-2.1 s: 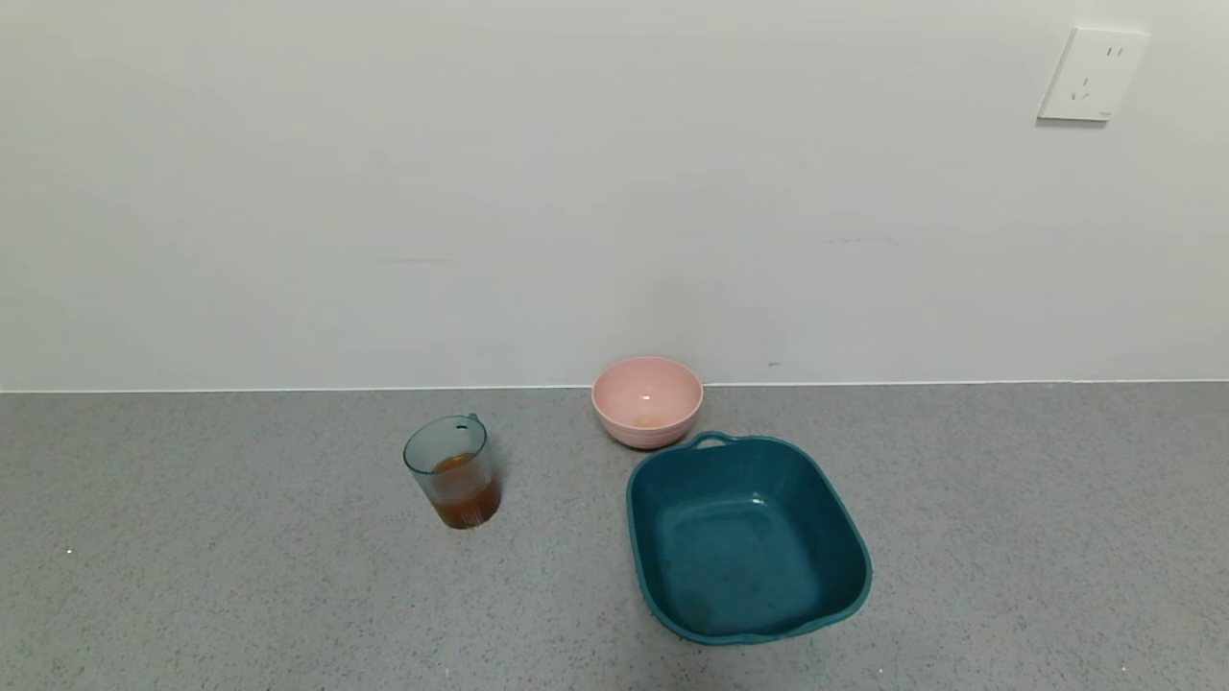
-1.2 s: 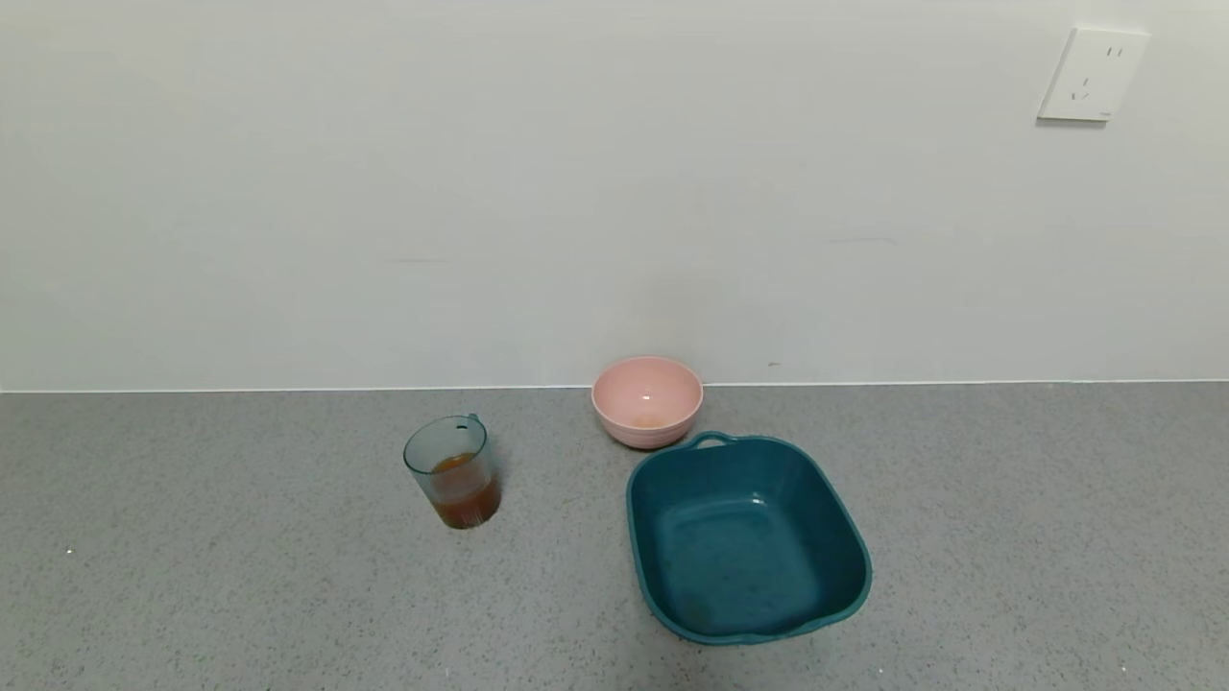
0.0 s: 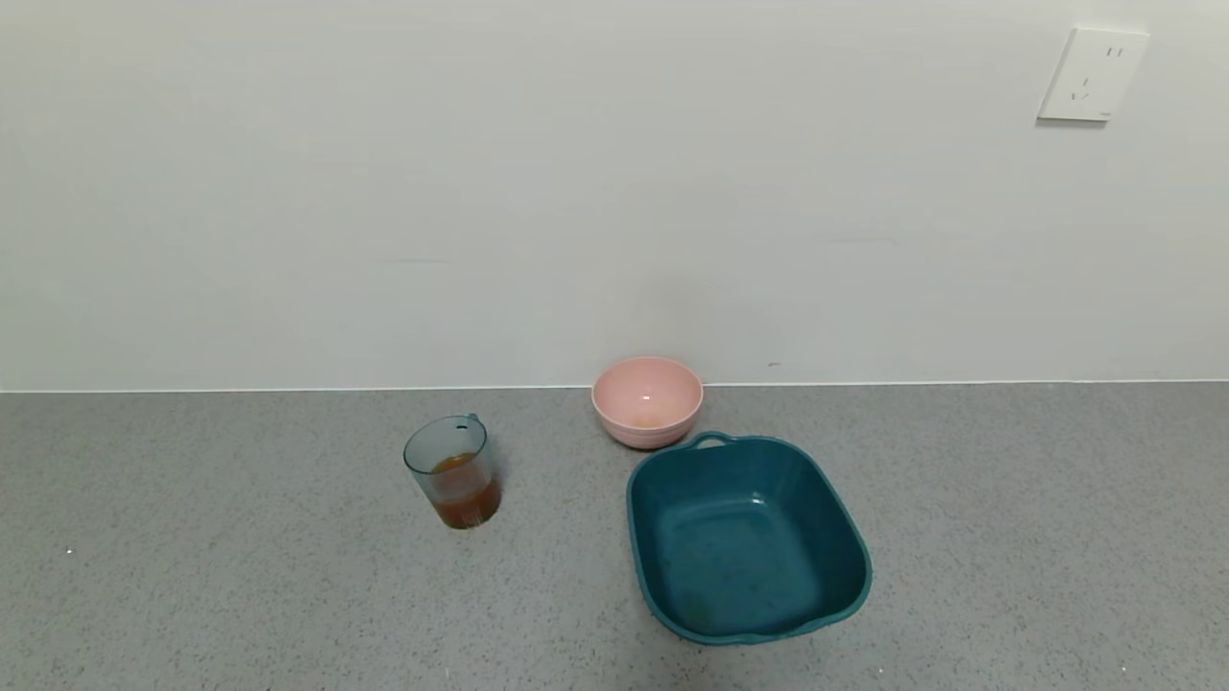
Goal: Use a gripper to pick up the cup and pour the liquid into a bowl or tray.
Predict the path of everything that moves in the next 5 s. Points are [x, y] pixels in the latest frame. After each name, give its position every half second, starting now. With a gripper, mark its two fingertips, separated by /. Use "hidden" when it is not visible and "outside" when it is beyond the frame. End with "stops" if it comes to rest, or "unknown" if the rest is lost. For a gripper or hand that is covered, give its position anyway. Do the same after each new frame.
robot's left gripper: outside outside [10, 521]/[164, 545] [242, 469]/[356, 497] [314, 515]/[413, 545] [328, 547]/[424, 577] [363, 537]/[452, 564] [392, 516]/[475, 538] [409, 504]/[488, 523] [412, 488]/[490, 505] [418, 466]/[495, 482]

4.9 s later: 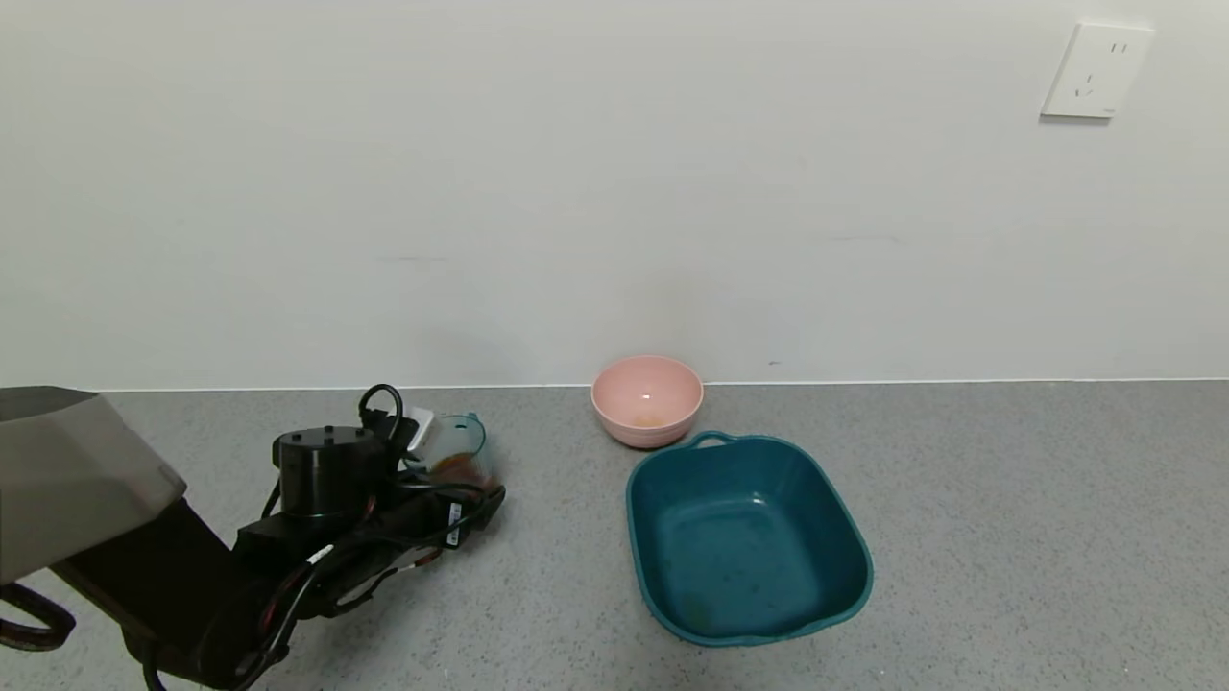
translucent blue cup: [453, 472] [453, 472] [451, 466] [451, 466] [446, 466] [437, 433] [458, 405] [507, 399] [565, 402] [602, 410] [618, 413]
robot's left gripper: [417, 473]/[495, 489] [416, 458]/[492, 474] [422, 457]/[485, 470] [425, 459]/[483, 470] [420, 457]/[479, 469] [408, 426]/[470, 441] [423, 389]/[490, 410] [477, 382]/[545, 409] [527, 381]/[594, 416] [568, 385]/[630, 433] [573, 378]/[622, 439]

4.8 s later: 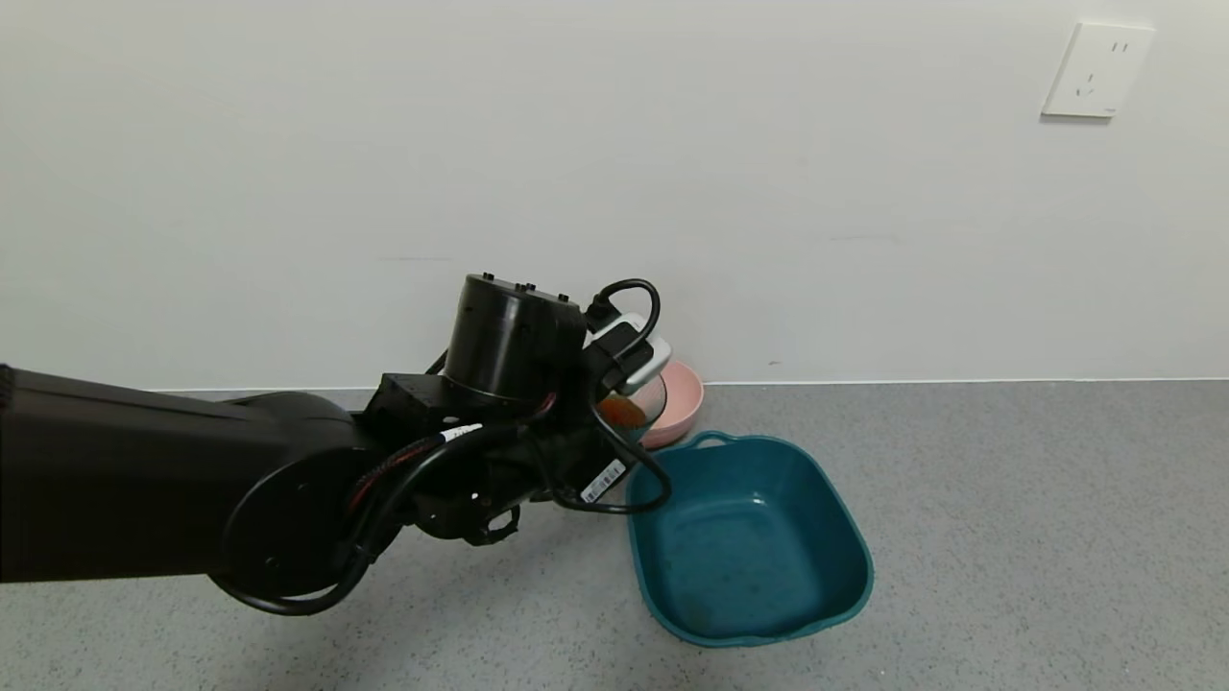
translucent blue cup: [613, 417] [625, 408] [638, 399] [646, 409] [639, 432] [642, 451] [646, 462] [637, 465] [632, 465] [625, 441] [609, 383]
robot's left gripper: [573, 379]/[627, 436] [580, 356]/[626, 421] [602, 356]/[636, 426] [612, 362]/[633, 435] [629, 384]/[640, 458] [641, 403]/[640, 477] [654, 410]/[638, 485] [656, 415]/[627, 486] [652, 423]/[617, 493] [649, 397]/[618, 470] [612, 329]/[619, 412]

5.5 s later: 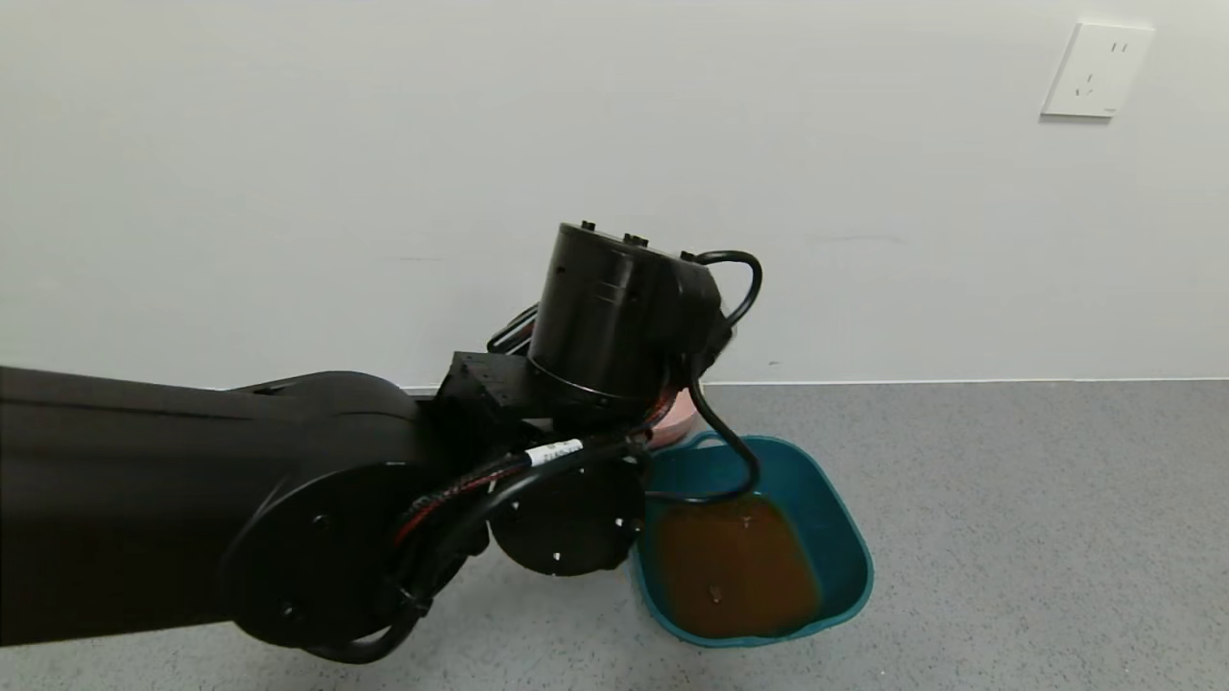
translucent blue cup: [592, 361] [507, 376] [430, 390] [410, 394] [424, 418] [432, 442] [441, 453] stops
robot's left gripper: [544, 310]/[599, 382] [441, 346]/[529, 382] [378, 390]/[469, 401] [369, 392]/[448, 395] [391, 417]/[463, 421] [402, 439]/[469, 443] [411, 444]/[476, 448] [415, 455]/[478, 460] [414, 455]/[477, 460] [411, 455]/[474, 459] [402, 453]/[479, 459]

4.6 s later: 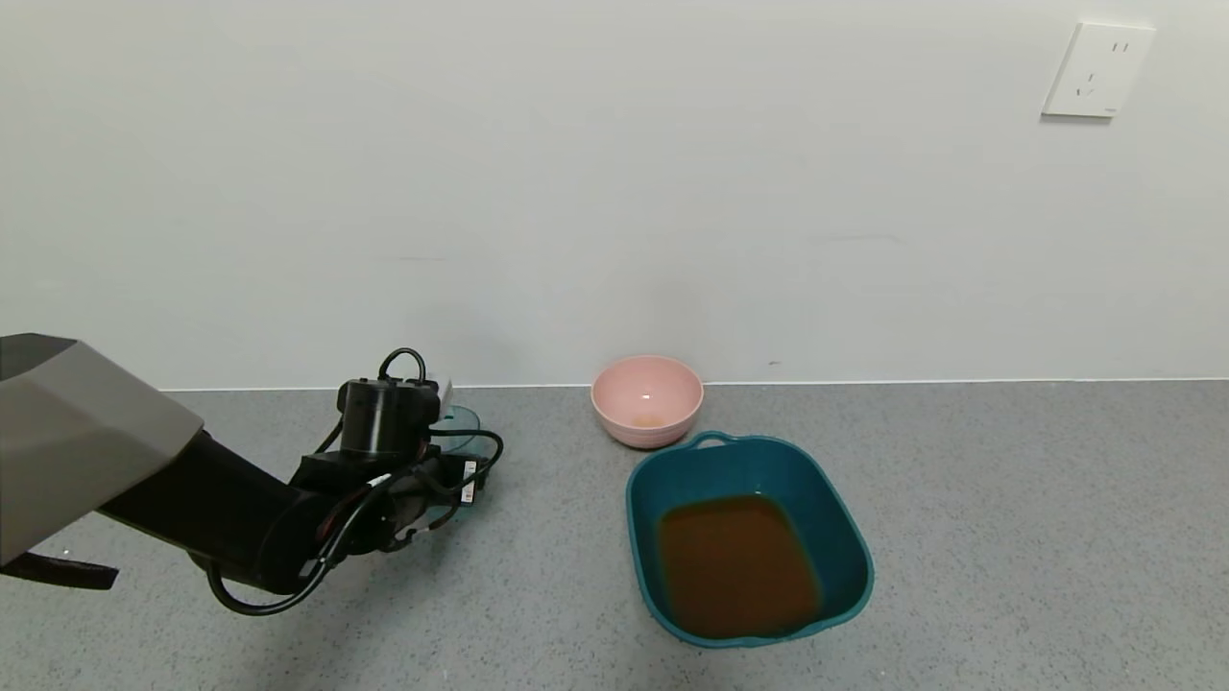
robot's left gripper: [408, 456]/[476, 461] [401, 452]/[478, 458] [387, 446]/[470, 452] [364, 438]/[456, 447] [327, 444]/[431, 457] [256, 462]/[382, 480] [127, 525]/[279, 549] outside/[130, 634] outside outside outside

